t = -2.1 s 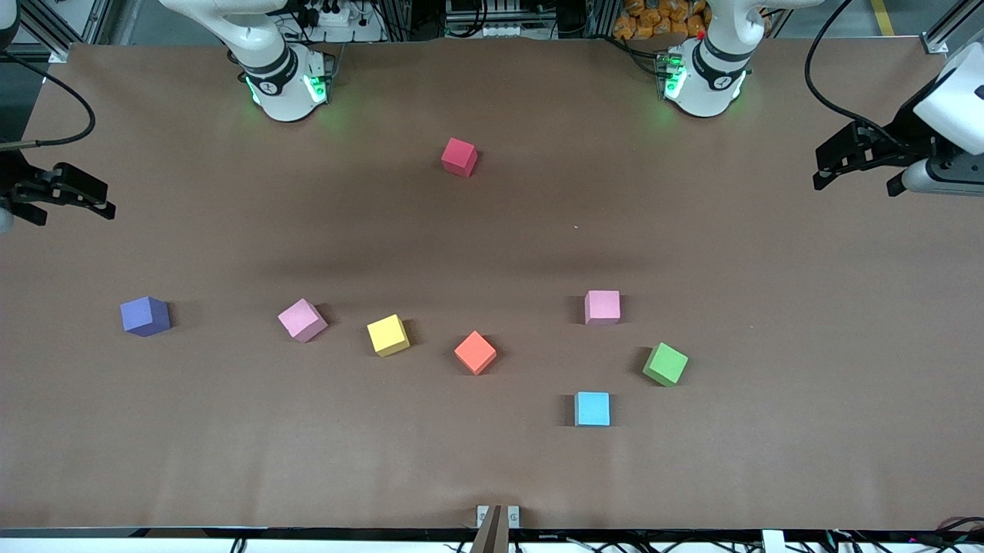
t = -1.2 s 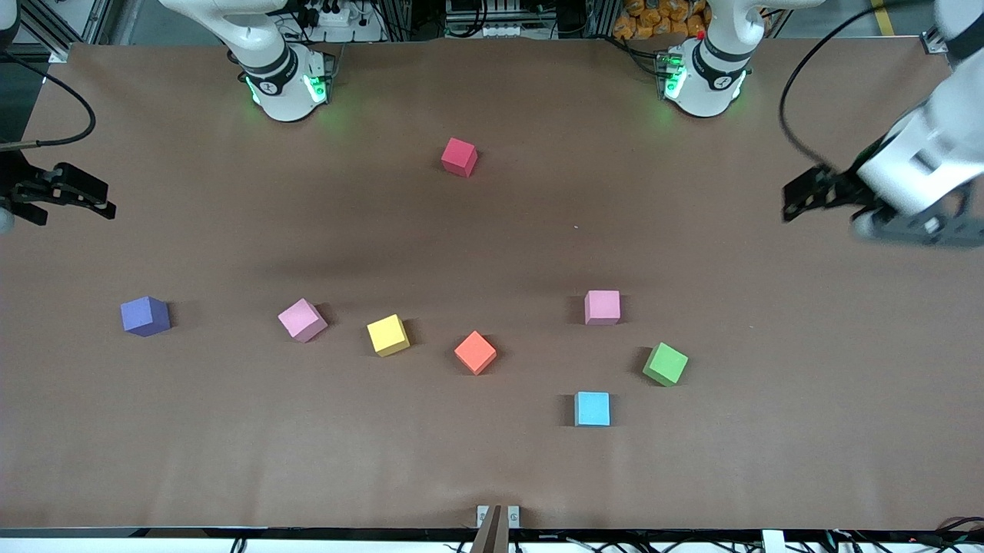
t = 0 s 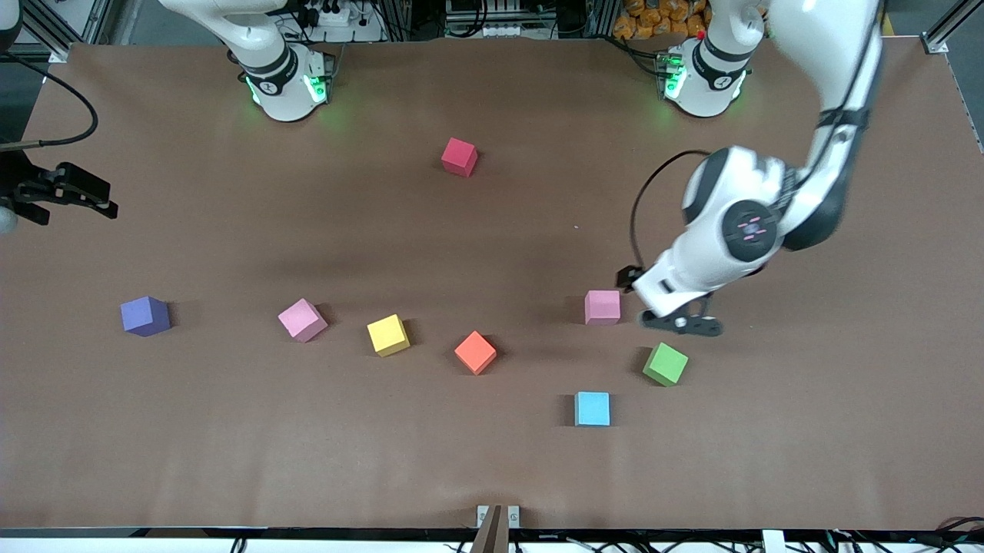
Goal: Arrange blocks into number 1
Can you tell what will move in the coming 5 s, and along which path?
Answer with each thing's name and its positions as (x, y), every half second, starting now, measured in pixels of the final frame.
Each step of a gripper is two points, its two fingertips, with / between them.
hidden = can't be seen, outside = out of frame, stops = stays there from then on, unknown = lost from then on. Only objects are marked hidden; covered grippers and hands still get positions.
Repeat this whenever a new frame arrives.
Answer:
pink block: (603, 307) (603, 307) hidden hidden hidden (555, 284) (487, 238) (463, 219) stops
robot's left gripper: (628, 290)/(674, 297) (588, 300)/(631, 306) (583, 303)/(624, 304) (580, 303)/(621, 304) (581, 304)/(608, 305) (528, 282)/(556, 283) (468, 229)/(494, 232) (453, 214)/(477, 217) (447, 212)/(477, 213) (436, 204)/(474, 207) (430, 170)/(465, 178)

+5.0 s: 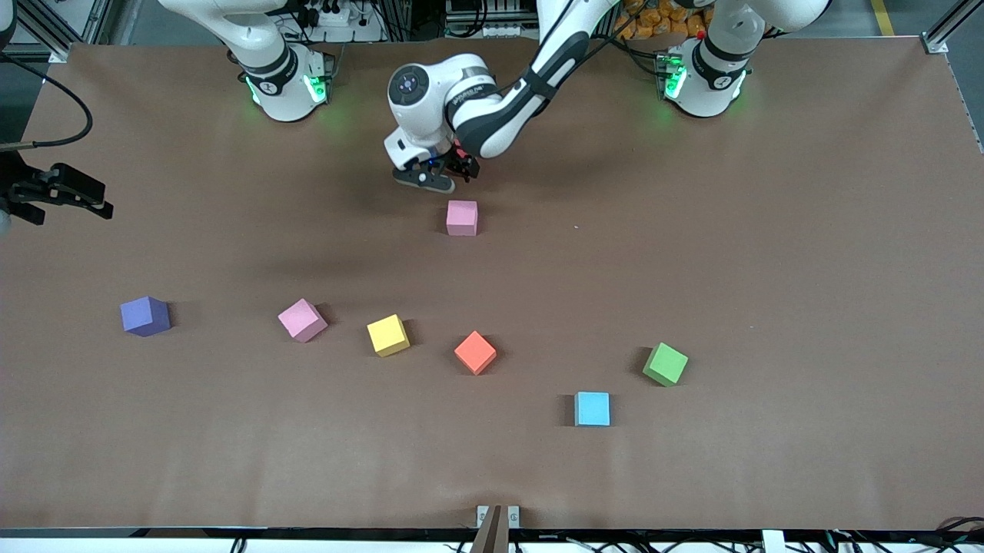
red block: (460, 157) (460, 157) (460, 158) (460, 161) (464, 182) (465, 190) stops
robot's left gripper: (429, 168)/(465, 177) (435, 154)/(468, 168) (445, 149)/(476, 161) (450, 152)/(472, 156) (452, 176)/(476, 178) (453, 189)/(477, 190) (453, 191)/(477, 192) (454, 192)/(478, 194) (443, 190)/(479, 193) (440, 197)/(481, 198) (516, 273)/(562, 268)
robot's right gripper: (46, 218)/(108, 213) (46, 218)/(108, 213) (46, 218)/(108, 213) (46, 218)/(109, 213) (47, 219)/(110, 213) (47, 219)/(110, 213) (47, 219)/(110, 213) (47, 219)/(110, 213) (48, 219)/(111, 213) (54, 222)/(116, 217) (123, 275)/(177, 264)

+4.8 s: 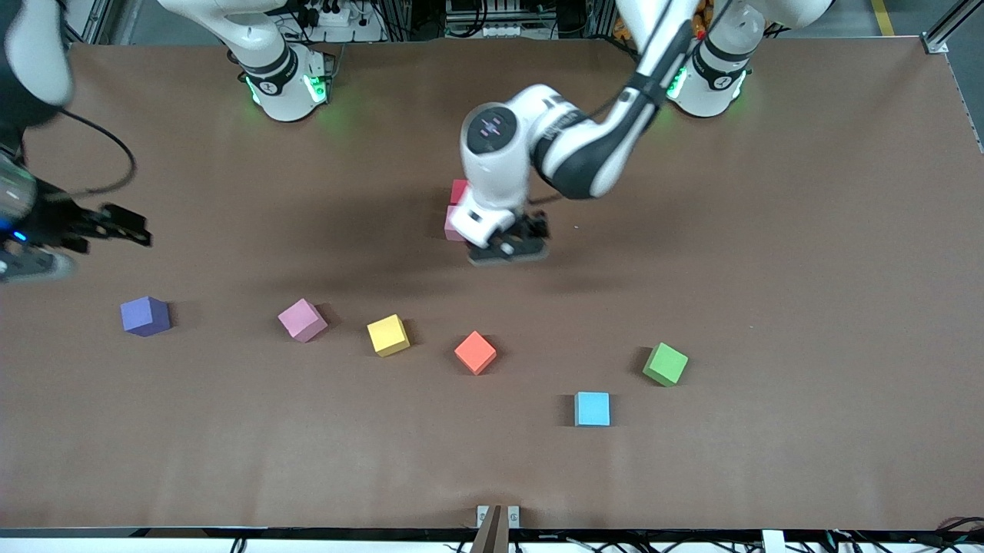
robot's left gripper: (486, 251)/(531, 246) (570, 305)/(619, 298) (644, 332)/(695, 322) (746, 328)/(793, 307) (755, 274)/(807, 265) (753, 259)/(811, 261) (755, 240)/(814, 245) (764, 204)/(827, 210) (763, 195)/(827, 201) stops
robot's right gripper: (92, 249)/(149, 242) (160, 313)/(209, 293) (214, 332)/(256, 309) (243, 338)/(282, 315) (267, 334)/(303, 313) (271, 333)/(308, 312) (273, 331)/(309, 310) (275, 328)/(311, 308) (275, 330)/(311, 310) (284, 333)/(319, 313) (297, 329)/(321, 314)

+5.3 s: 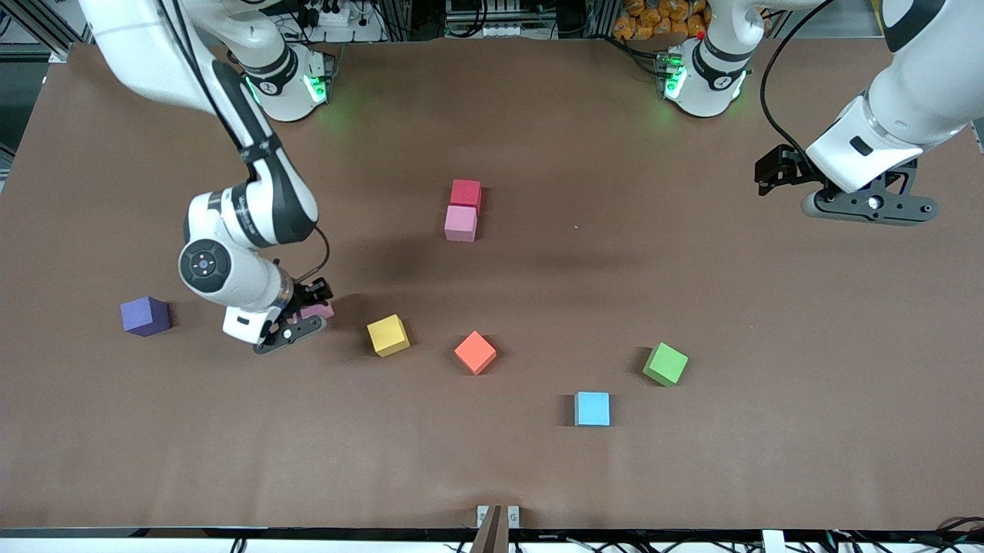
pink block: (314, 309) (375, 286) (420, 275) (442, 264) (457, 252) stops
robot's left gripper: (762, 192)/(825, 198) (762, 192)/(825, 198) (761, 194)/(824, 200) (758, 195)/(820, 201) (752, 193)/(815, 200) (750, 193)/(812, 201) (741, 214)/(801, 222) (721, 255)/(777, 263) (681, 306)/(732, 317) (658, 332)/(705, 345) (656, 349)/(698, 368)
robot's right gripper: (297, 314)/(323, 302) (367, 282)/(395, 279) (406, 277)/(433, 279) (432, 261)/(457, 264) (443, 251)/(467, 254) (445, 249)/(469, 252) (445, 248)/(469, 250) (438, 251)/(476, 253) (414, 280)/(456, 280) (352, 325)/(395, 317) (365, 335)/(405, 322)

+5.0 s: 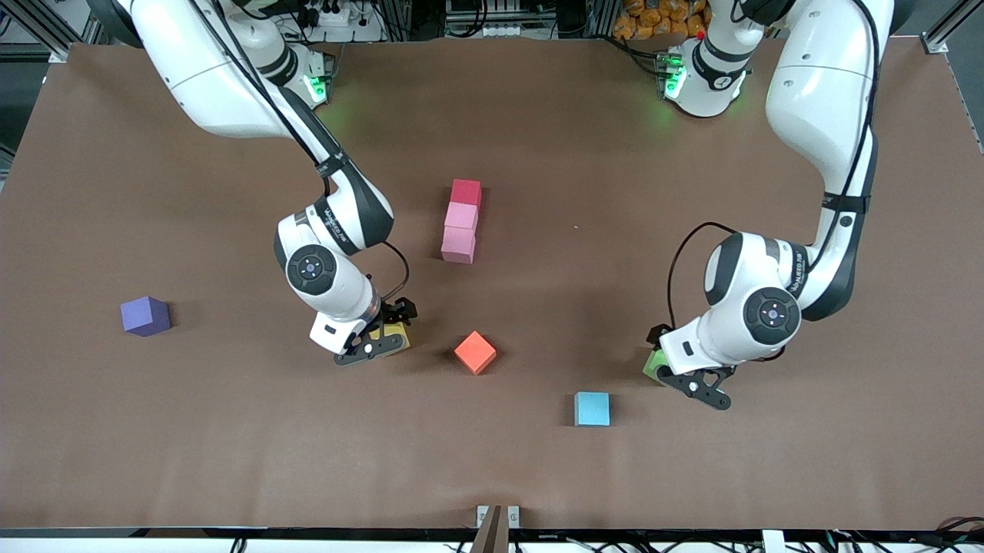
yellow block: (389, 335) (389, 335) (389, 335) (388, 334) (364, 326) (346, 287) (350, 232) (383, 191) (425, 157) (449, 141) (457, 143)
green block: (664, 364) (664, 364) (664, 364) hidden (658, 364) (665, 359) (662, 321) (621, 256) (566, 186) (551, 168) hidden
robot's left gripper: (657, 349)/(699, 369) (662, 352)/(702, 375) (658, 352)/(697, 375) (645, 352)/(683, 375) (644, 360)/(673, 374) (650, 363)/(676, 372) (655, 325)/(682, 329) (599, 257)/(625, 257) (539, 183)/(564, 181) (525, 157)/(549, 155) (545, 226)/(571, 222)
robot's right gripper: (365, 335)/(405, 322) (365, 340)/(405, 325) (369, 344)/(406, 329) (378, 342)/(403, 331) (356, 337)/(383, 327) (326, 284)/(356, 276) (328, 229)/(358, 225) (371, 182)/(401, 182) (411, 149)/(440, 151) (435, 138)/(461, 140) (446, 140)/(471, 142)

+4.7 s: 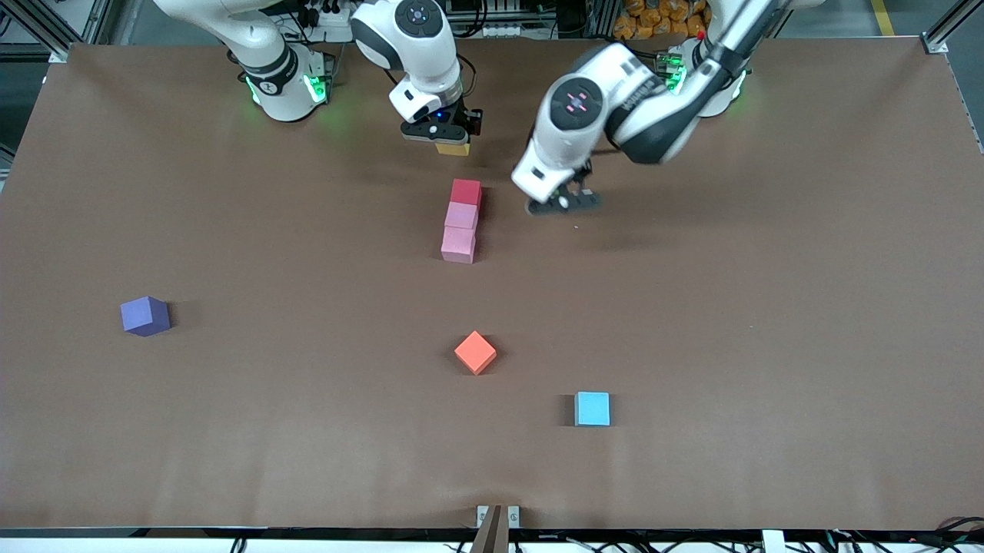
yellow block: (454, 140) (460, 146) (465, 155) (468, 163) (469, 167) hidden hidden hidden hidden (470, 174) (470, 174)
green block: (563, 186) hidden hidden (560, 303) (555, 306) (555, 306) (555, 306) hidden hidden hidden (488, 141)
robot's left gripper: (533, 187)/(558, 184) (549, 252)/(574, 248) (551, 289)/(576, 284) (540, 300)/(565, 296) (539, 305)/(564, 300) (539, 305)/(564, 301) (539, 305)/(564, 301) (533, 293)/(559, 290) (545, 275)/(570, 272) (514, 214)/(539, 213) (467, 132)/(490, 134)
robot's right gripper: (440, 138)/(466, 141) (447, 144)/(472, 147) (455, 156)/(479, 159) (457, 163)/(481, 165) (458, 173)/(482, 176) (459, 177)/(483, 179) (451, 181)/(487, 186) (445, 181)/(483, 184) (411, 174)/(454, 174) (308, 212)/(358, 217) (153, 259)/(209, 261)

